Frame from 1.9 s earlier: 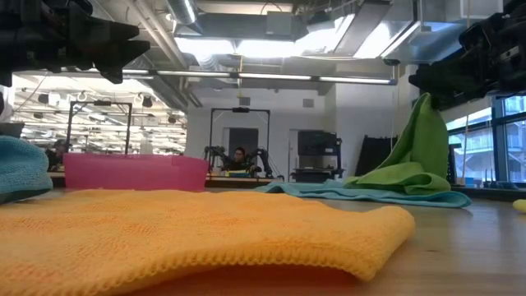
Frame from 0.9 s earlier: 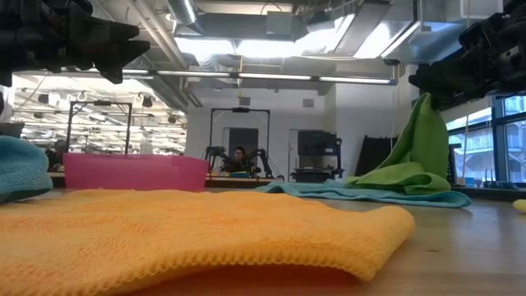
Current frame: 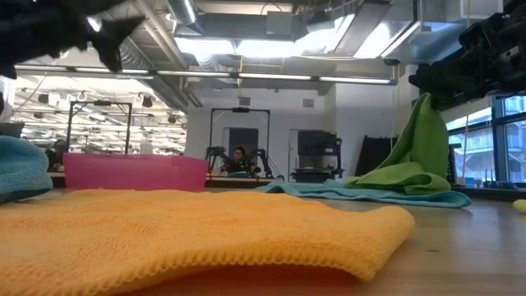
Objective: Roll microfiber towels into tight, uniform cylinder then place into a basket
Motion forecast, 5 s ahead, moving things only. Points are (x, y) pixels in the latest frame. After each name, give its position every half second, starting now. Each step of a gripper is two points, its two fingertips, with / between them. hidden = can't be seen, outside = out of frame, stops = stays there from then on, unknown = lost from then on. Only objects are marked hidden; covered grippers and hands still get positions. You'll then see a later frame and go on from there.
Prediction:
orange microfiber towel: (177, 233) (177, 233) (177, 233) (177, 233) (177, 233) (177, 233) (177, 233) (177, 233) (179, 225) (192, 212) (220, 208)
green microfiber towel: (413, 158) (413, 158) (413, 158) (413, 158) (413, 158) (413, 158) (413, 158) (413, 158) (414, 160) (415, 165) (416, 169)
robot's left gripper: (142, 9)/outside outside outside (67, 105)/outside outside (27, 119)/outside outside outside outside (130, 211)/(130, 211) (145, 210)/(145, 210)
robot's right gripper: (418, 70)/(410, 75) (418, 70)/(410, 75) (418, 70)/(410, 75) (418, 70)/(410, 75) (418, 70)/(410, 75) (418, 70)/(410, 75) (418, 70)/(410, 75) (418, 70)/(410, 75) (418, 70)/(410, 75) (447, 43)/(436, 59) outside

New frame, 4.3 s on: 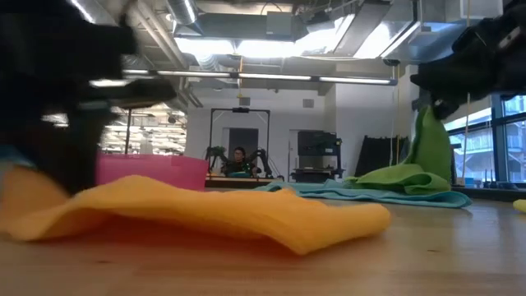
orange microfiber towel: (181, 214) (209, 209) (237, 205) (271, 201) (283, 196) (290, 191) (307, 185) (329, 174) (339, 169) stops
green microfiber towel: (415, 164) (416, 168) (417, 172) stops
robot's left gripper: (93, 214)/(93, 214) (144, 211)/(144, 211) (169, 205)/(169, 205) (221, 195)/(221, 195) (250, 192)/(250, 192) (257, 189)/(257, 189) (298, 165)/(298, 165) (336, 126)/(336, 126) (342, 116)/(342, 116) stops
robot's right gripper: (421, 64)/(413, 74) (452, 5)/(439, 23) outside (431, 18)/(420, 28) (411, 68)/(402, 77) (407, 71)/(398, 78) (423, 52)/(410, 62) (454, 23)/(435, 35) (433, 25)/(416, 37) (394, 23)/(379, 38) (364, 93)/(356, 103)

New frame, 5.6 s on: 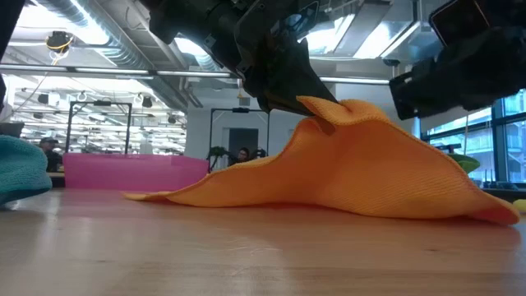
orange microfiber towel: (341, 169) (339, 166) (305, 157) (265, 155) (255, 155) (255, 155) (255, 155) (255, 156) (256, 160) (269, 147) (285, 167)
robot's left gripper: (341, 117)/(341, 117) (317, 115)/(317, 115) (271, 89)/(271, 89) (250, 72)/(250, 72) (251, 76)/(251, 76) (251, 76)/(251, 76) (251, 76)/(251, 76) (253, 81)/(253, 81) (250, 94)/(250, 94) (205, 91)/(205, 91) (170, 72)/(170, 72)
robot's right gripper: (419, 85)/(399, 92) (417, 136)/(400, 137) (389, 139)/(378, 136) (402, 166)/(391, 160) (377, 197)/(366, 184) (355, 192)/(346, 178) (350, 192)/(341, 178) (343, 190)/(342, 188) (361, 113)/(361, 113) (429, 86)/(428, 86) (436, 64)/(436, 64)

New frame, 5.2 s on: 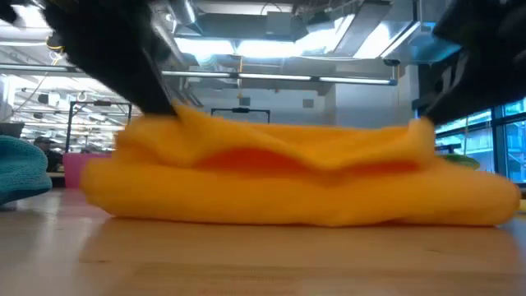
orange microfiber towel: (292, 178) (305, 196) (308, 199) (308, 199) (308, 198) (308, 198) (308, 198) (308, 198) (308, 198) (308, 199) (316, 198)
robot's left gripper: (176, 129)/(176, 129) (194, 180)/(194, 180) (210, 169)/(209, 168) (216, 140)/(216, 141) (250, 95)/(250, 90) (258, 168)/(258, 170) (262, 169)/(265, 175) (206, 167)/(209, 174) (271, 82)/(276, 81) (271, 156)/(272, 159) (245, 193)/(248, 199)
robot's right gripper: (420, 129)/(420, 129) (417, 200)/(417, 200) (408, 195)/(405, 192) (410, 179)/(407, 173) (415, 134)/(407, 133) (424, 187)/(408, 184) (426, 223)/(410, 217) stops

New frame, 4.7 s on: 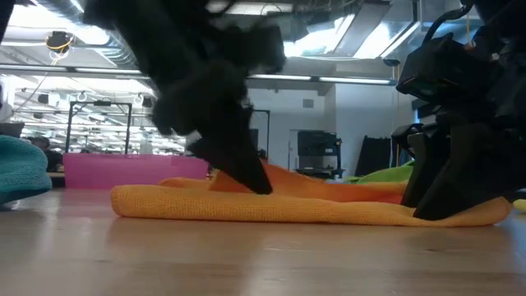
orange microfiber towel: (308, 199) (321, 197) (321, 198) (325, 202) (327, 205) (328, 206) (326, 208) (322, 210) stops
robot's left gripper: (265, 189)/(267, 194) (234, 191)/(238, 197) (225, 164)/(228, 170) (269, 148)/(273, 150) (249, 208)/(251, 216) (246, 212)/(248, 220) (240, 221)/(240, 228) (238, 215)/(237, 223) (235, 177)/(233, 181) (187, 168)/(178, 167) (128, 216)/(122, 220)
robot's right gripper: (427, 224)/(411, 218) (427, 224)/(410, 218) (431, 225)/(414, 220) (432, 225)/(414, 220) (437, 205)/(416, 201) (380, 178)/(370, 175) (372, 186)/(370, 179) (404, 174)/(402, 167) (406, 134)/(401, 130) (375, 155)/(374, 155) (385, 192)/(384, 192)

